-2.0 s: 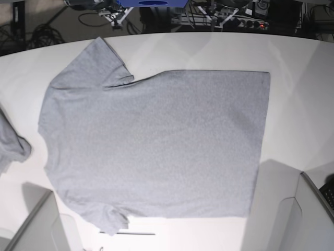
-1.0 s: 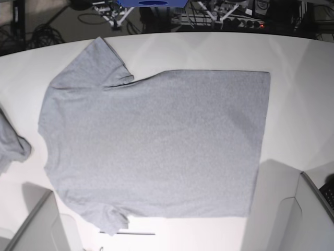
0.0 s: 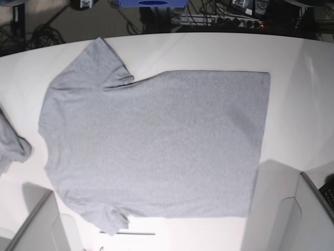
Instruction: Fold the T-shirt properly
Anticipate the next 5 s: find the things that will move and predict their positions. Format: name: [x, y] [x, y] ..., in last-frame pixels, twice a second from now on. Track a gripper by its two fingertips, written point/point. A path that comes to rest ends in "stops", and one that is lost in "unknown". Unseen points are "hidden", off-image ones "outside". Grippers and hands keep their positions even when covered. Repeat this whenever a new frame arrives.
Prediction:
robot's left gripper: outside [249, 8]/[249, 8] [261, 32]/[261, 32] [286, 58]/[286, 58] [314, 59]/[299, 65] [311, 58]/[296, 64] [311, 58]/[296, 64] [298, 64]/[285, 71] [283, 75]/[270, 82] [269, 81]/[256, 88] [258, 82]/[254, 85]
robot's right gripper: outside [65, 4]/[65, 4] [39, 42]/[39, 42] [70, 64]/[69, 64] [69, 63]/[59, 56] [76, 59]/[67, 52] [91, 65]/[82, 58] [92, 58]/[92, 58] stops

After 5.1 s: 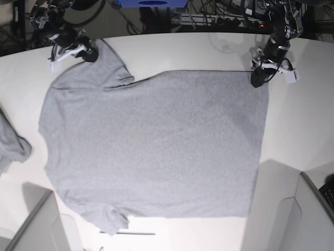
grey T-shirt: [151, 141] [151, 136] [152, 125] [152, 127] [153, 128] [153, 133] [152, 139] [152, 146] [152, 150] [152, 153] [152, 155]
robot's left gripper: [256, 82]/[255, 82] [256, 73]/[255, 73] [256, 62]/[256, 62] [256, 66]/[255, 66] [257, 75]/[257, 76] [256, 93]/[256, 93] [261, 107]/[260, 107] [261, 111]/[261, 111] [266, 115]/[265, 116] [267, 126]/[267, 126] [262, 135]/[262, 136]
robot's right gripper: [91, 59]/[91, 59] [83, 52]/[83, 52] [81, 42]/[80, 42] [80, 57]/[79, 56] [75, 76]/[74, 76] [70, 100]/[69, 100] [65, 112]/[64, 112] [63, 128]/[63, 128] [66, 137]/[66, 137] [70, 147]/[70, 147] [71, 151]/[71, 151]

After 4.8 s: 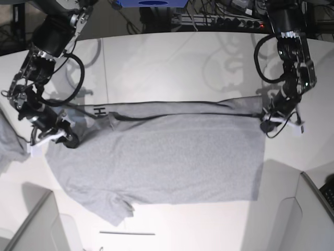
robot's left gripper: [263, 134]/[262, 134] [263, 141]/[262, 141] [266, 140]/[260, 145] [276, 147]/[260, 158] [266, 128]/[266, 128] [266, 124]/[266, 124] [267, 124]/[267, 124] [275, 106]/[274, 106] [277, 99]/[261, 112] [267, 111]/[260, 118] [265, 110]/[259, 116]
robot's right gripper: [72, 150]/[72, 150] [68, 148]/[68, 148] [68, 148]/[68, 148] [51, 144]/[45, 139] [53, 133]/[46, 131] [61, 130]/[54, 129] [55, 132]/[55, 132] [41, 117]/[30, 107] [52, 104]/[46, 93] [52, 115]/[48, 103] [55, 115]/[54, 112]

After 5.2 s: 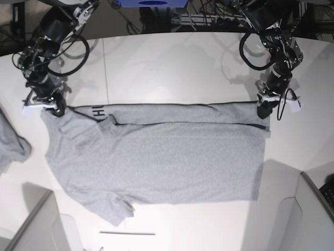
grey T-shirt: [152, 155] [154, 139] [156, 122] [158, 115] [162, 112] [163, 104] [165, 99] [166, 96] [166, 96] [166, 98] [164, 104]
robot's left gripper: [261, 112]/[261, 113] [264, 106]/[263, 106] [269, 81]/[268, 81] [279, 72]/[278, 72] [289, 79]/[288, 80] [283, 57]/[282, 57] [279, 49]/[278, 50] [315, 37]/[301, 47] [291, 95]/[291, 95] [270, 108]/[270, 108] [274, 114]/[274, 114]
robot's right gripper: [57, 116]/[57, 115] [43, 119]/[43, 118] [45, 86]/[45, 86] [46, 72]/[45, 72] [38, 90]/[38, 89] [45, 70]/[45, 69] [48, 63]/[46, 58] [32, 73]/[27, 65] [53, 112]/[53, 112] [67, 117]/[67, 117] [62, 126]/[62, 126]

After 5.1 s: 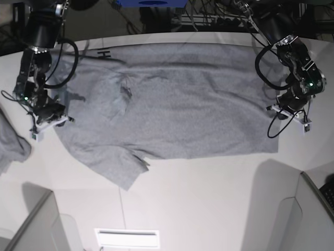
robot's left gripper: [280, 117]/[279, 117] [282, 68]/[282, 68] [276, 53]/[276, 53] [294, 54]/[294, 54] [304, 52]/[304, 52] [304, 45]/[303, 46] [303, 45]/[303, 45] [304, 46]/[304, 46] [303, 46]/[303, 47] [304, 47]/[304, 47] [305, 51]/[305, 51]
robot's right gripper: [61, 130]/[60, 130] [57, 143]/[57, 143] [59, 160]/[58, 160] [78, 178]/[70, 175] [91, 174]/[79, 174] [109, 174]/[94, 175] [104, 178]/[89, 179] [104, 174]/[89, 176] [105, 171]/[93, 172] [100, 174]/[100, 174] [83, 182]/[66, 181]

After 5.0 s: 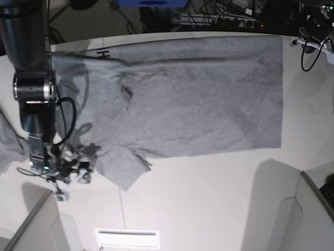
grey T-shirt: [165, 102] [165, 102] [165, 102] [164, 103] [164, 104] [163, 107] [162, 109] stops
robot's left gripper: [305, 51]/[305, 51] [305, 51]/[305, 51] [305, 50]/[305, 50] [304, 71]/[304, 71] [298, 117]/[284, 120] [284, 142]/[267, 144] [290, 159]/[273, 162] [277, 163]/[261, 167] [278, 161]/[262, 166] [265, 161]/[264, 161] [264, 160]/[263, 160]
robot's right gripper: [83, 182]/[66, 181] [81, 165]/[66, 164] [84, 163]/[72, 164] [78, 164]/[78, 164] [74, 165]/[73, 165] [73, 165]/[72, 165] [73, 166]/[73, 166] [73, 166]/[72, 166] [73, 166]/[73, 166] [74, 164]/[73, 164] [65, 166]/[64, 166]

